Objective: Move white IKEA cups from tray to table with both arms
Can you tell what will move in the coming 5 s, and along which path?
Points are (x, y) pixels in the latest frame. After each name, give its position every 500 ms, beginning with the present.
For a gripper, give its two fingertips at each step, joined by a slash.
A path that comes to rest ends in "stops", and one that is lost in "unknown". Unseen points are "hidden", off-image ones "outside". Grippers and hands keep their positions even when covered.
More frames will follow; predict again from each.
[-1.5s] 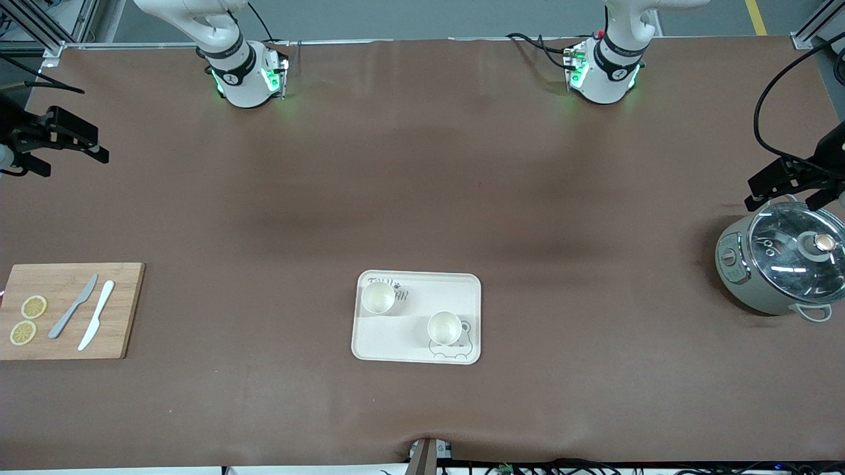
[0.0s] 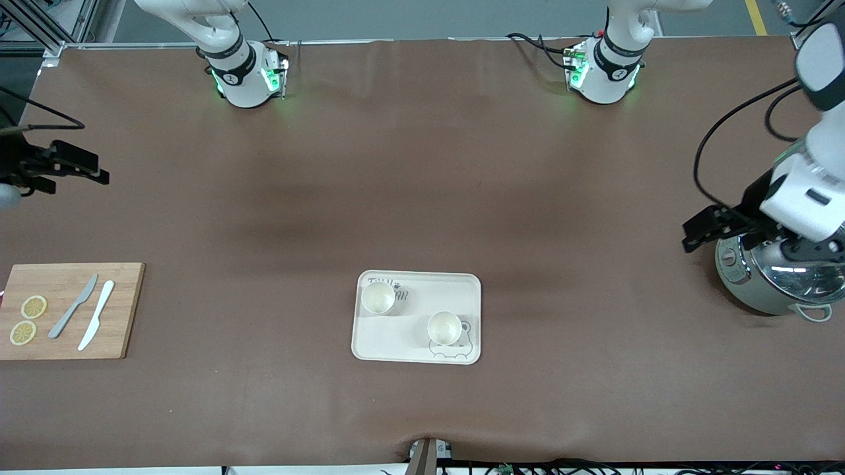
robot's left gripper: (688, 247)/(742, 245) (558, 287)/(606, 283) (492, 299)/(534, 295) (466, 309)/(506, 306) (455, 318)/(493, 314) (453, 327)/(490, 324) (449, 331)/(485, 329) (447, 333)/(482, 331) (443, 330)/(478, 329) (442, 329)/(476, 328) (450, 331)/(466, 331)
robot's right gripper: (58, 188)/(107, 179) (100, 219)/(144, 211) (162, 226)/(204, 234) (207, 232)/(242, 252) (235, 237)/(268, 261) (268, 245)/(295, 275) (307, 261)/(329, 292) (337, 266)/(356, 297) (353, 266)/(370, 298) (364, 271)/(381, 300) (368, 278)/(378, 295)

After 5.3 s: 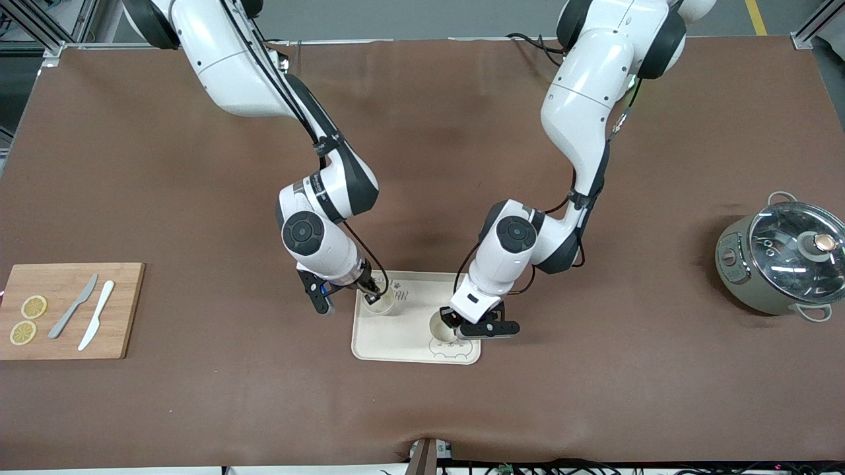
white cup: (379, 297) (380, 300) (377, 302) (336, 301) (295, 302) (248, 299) (213, 290) (195, 281) (192, 278) stops
white cup: (445, 329) (445, 327) (451, 319) (494, 302) (548, 294) (584, 299) (601, 306) (615, 313) (612, 320) (609, 325) (609, 327)
robot's left gripper: (454, 332)/(460, 332) (453, 331)/(455, 331) (460, 322)/(461, 321) (497, 301)/(499, 301) (565, 293)/(566, 293) (608, 304)/(610, 304) (606, 310)/(608, 310) (629, 318)/(631, 318) (621, 326)/(623, 326) (619, 330)/(621, 330) (611, 336)/(640, 336)
robot's right gripper: (371, 282)/(376, 291) (373, 287)/(374, 288) (369, 292)/(369, 293) (325, 292)/(326, 292) (283, 293)/(283, 294) (231, 293)/(232, 294) (191, 286)/(191, 286) (179, 276)/(180, 277) (174, 272)/(175, 272) (172, 270)/(178, 272) (152, 272)/(180, 282)

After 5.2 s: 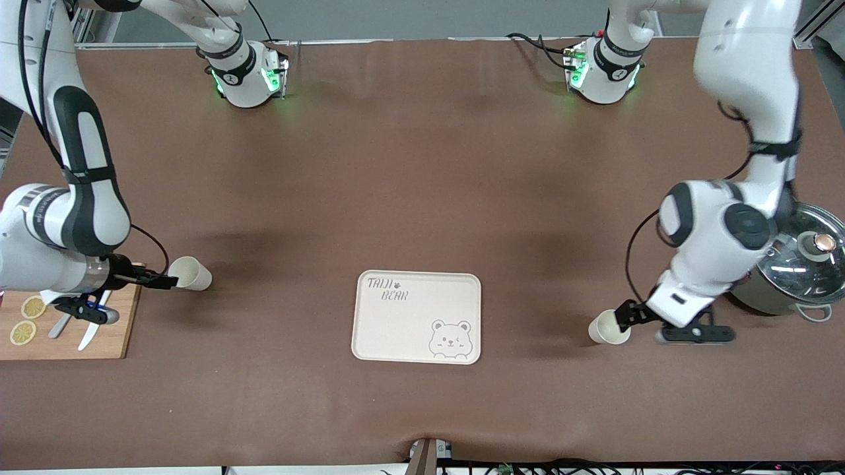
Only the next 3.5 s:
robot's left gripper: (622, 330)/(663, 330) (705, 263)/(756, 261) (736, 205)/(792, 205) stops
robot's right gripper: (144, 271)/(175, 281) (125, 272)/(159, 281) (117, 268)/(153, 277) (114, 269)/(150, 278) (105, 266)/(143, 275) (82, 263)/(126, 271) (60, 229)/(107, 238) (44, 192)/(92, 202)

